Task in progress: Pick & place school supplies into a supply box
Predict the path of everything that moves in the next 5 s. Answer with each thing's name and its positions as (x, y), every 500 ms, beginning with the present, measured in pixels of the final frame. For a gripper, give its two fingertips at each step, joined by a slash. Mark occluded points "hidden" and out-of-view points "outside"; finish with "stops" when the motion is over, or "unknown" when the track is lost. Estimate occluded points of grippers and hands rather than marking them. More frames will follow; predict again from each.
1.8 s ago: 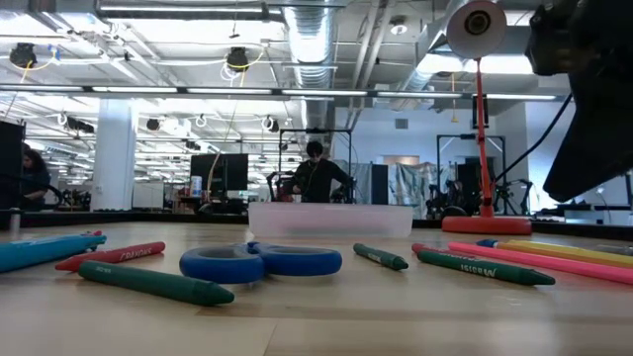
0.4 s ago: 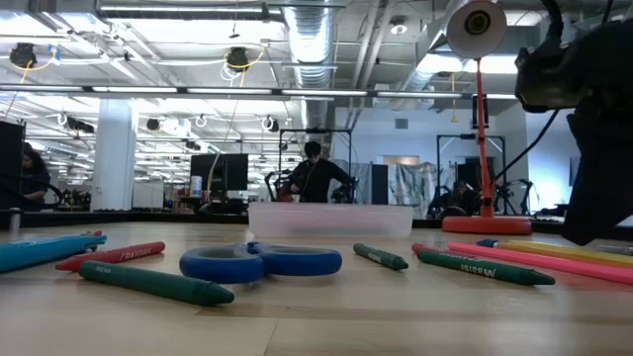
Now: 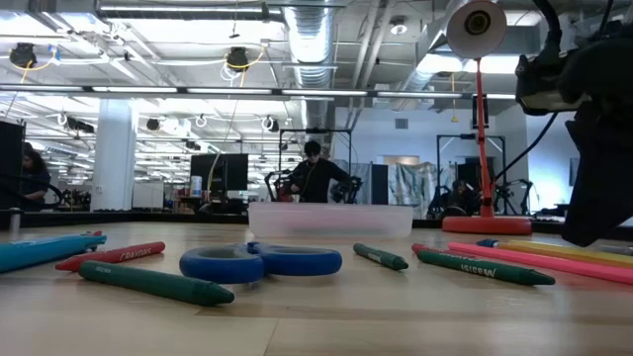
yellow pen: (586, 252) (586, 252) (586, 252) (582, 254) (575, 255) (549, 229) (447, 170) (359, 159) (340, 176) (341, 182) hidden
pink colored pencil: (549, 262) (549, 262) (549, 262) (529, 265) (497, 267) stops
orange pencil with blue end: (562, 255) (562, 255) (562, 255) (547, 262) (534, 269) stops
robot's left gripper: outside outside outside outside outside outside outside (67, 9)/(44, 3) (66, 16)/(42, 11) (64, 18)/(41, 13) (60, 26)/(36, 19)
robot's right gripper: (572, 240)/(578, 242) (569, 239)/(575, 241) (577, 239)/(581, 241) (588, 280)/(593, 278) (572, 272)/(573, 272) (536, 235)/(536, 235) (435, 155)/(436, 155) (345, 157)/(345, 156) (341, 182)/(342, 181) (341, 184)/(343, 181) (344, 156)/(349, 151)

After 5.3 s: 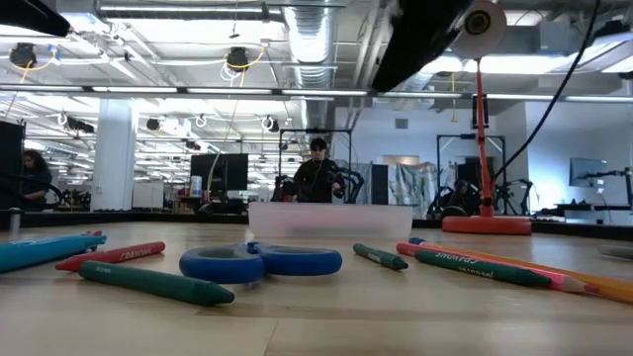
yellow pencil: hidden hidden hidden hidden hidden hidden hidden hidden hidden (89, 188) (199, 172)
robot's left gripper: (65, 27)/(43, 22) (100, 49)/(87, 45) (66, 116)/(50, 110) (48, 149)/(39, 139) (21, 231)/(17, 232) outside outside outside (5, 247)/(5, 248) (81, 198)/(81, 199) (229, 165)/(229, 166)
robot's right gripper: (377, 89)/(381, 90) (426, 4)/(427, 10) outside (489, 28)/(489, 38) (481, 28)/(482, 35) stops

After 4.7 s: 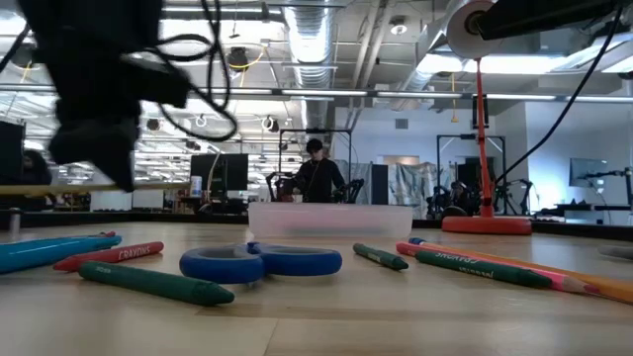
yellow pencil: (89, 188) (273, 161) (319, 161) (331, 188) (321, 208) hidden hidden hidden hidden hidden hidden
robot's left gripper: (130, 185)/(130, 186) (297, 152)/(298, 152) (334, 152)/(334, 152) (337, 182)/(338, 182) (330, 185)/(336, 186) (326, 128)/(329, 129) (269, 35)/(269, 38) (189, 30)/(180, 31) (147, 74)/(135, 79) stops
robot's right gripper: (480, 28)/(481, 35) (481, 28)/(482, 35) (481, 29)/(482, 36) (483, 41)/(484, 46) (483, 40)/(484, 45) (489, 49)/(490, 57) (490, 107)/(494, 113) (486, 113)/(490, 123) (573, 190)/(578, 198) (627, 198)/outside (622, 207)/outside

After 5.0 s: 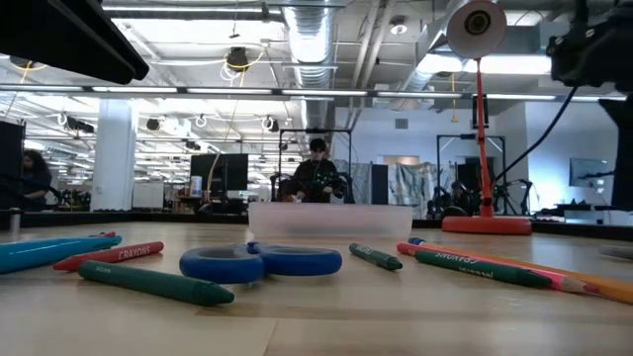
gray pen: (618, 251) (618, 251) (618, 251) (620, 254) (620, 254) (620, 255) (620, 256) (620, 256) (617, 255) (580, 234) (470, 177)
robot's right gripper: (622, 207)/outside (605, 230)/(617, 226) (608, 247)/(620, 243) (616, 251)/(628, 247) (616, 251)/(629, 248) (612, 247)/(624, 244) (624, 251)/outside outside outside (544, 233)/(545, 233) (415, 148)/(415, 148)

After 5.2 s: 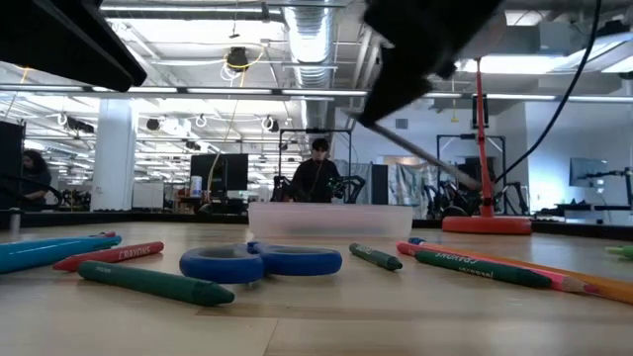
gray pen: (413, 149) (374, 159) (343, 172) (331, 183) hidden hidden hidden hidden hidden hidden hidden
blue pen: (51, 251) (51, 251) (51, 251) (51, 251) (51, 251) (51, 251) (51, 251) (51, 251) (51, 251) (45, 250) (30, 247)
robot's left gripper: (142, 79)/(130, 84) (131, 99)/(119, 105) (115, 99)/(102, 105) (116, 99)/(102, 104) (114, 115)/(104, 119) (86, 138)/(79, 137) (67, 175)/(58, 173) (42, 217)/(39, 210) (79, 213)/(83, 205) (66, 250)/(68, 251) outside
robot's right gripper: (363, 123)/(363, 123) (315, 135)/(315, 135) (317, 146)/(319, 146) (319, 149)/(323, 148) (316, 130)/(320, 128) (343, 36)/(347, 36) outside outside stops

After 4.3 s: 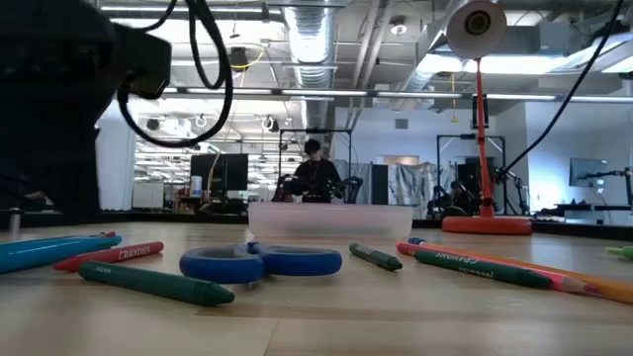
blue pen: (51, 251) (36, 248) (20, 245) (11, 242) (20, 243) (24, 244) (33, 238) (99, 196) (247, 140) (312, 164) hidden
robot's left gripper: (84, 222)/(89, 216) (40, 256)/(37, 259) outside outside outside outside outside (79, 198)/(74, 201) (281, 131)/(283, 132) (326, 157)/(328, 157) (322, 183)/(325, 184)

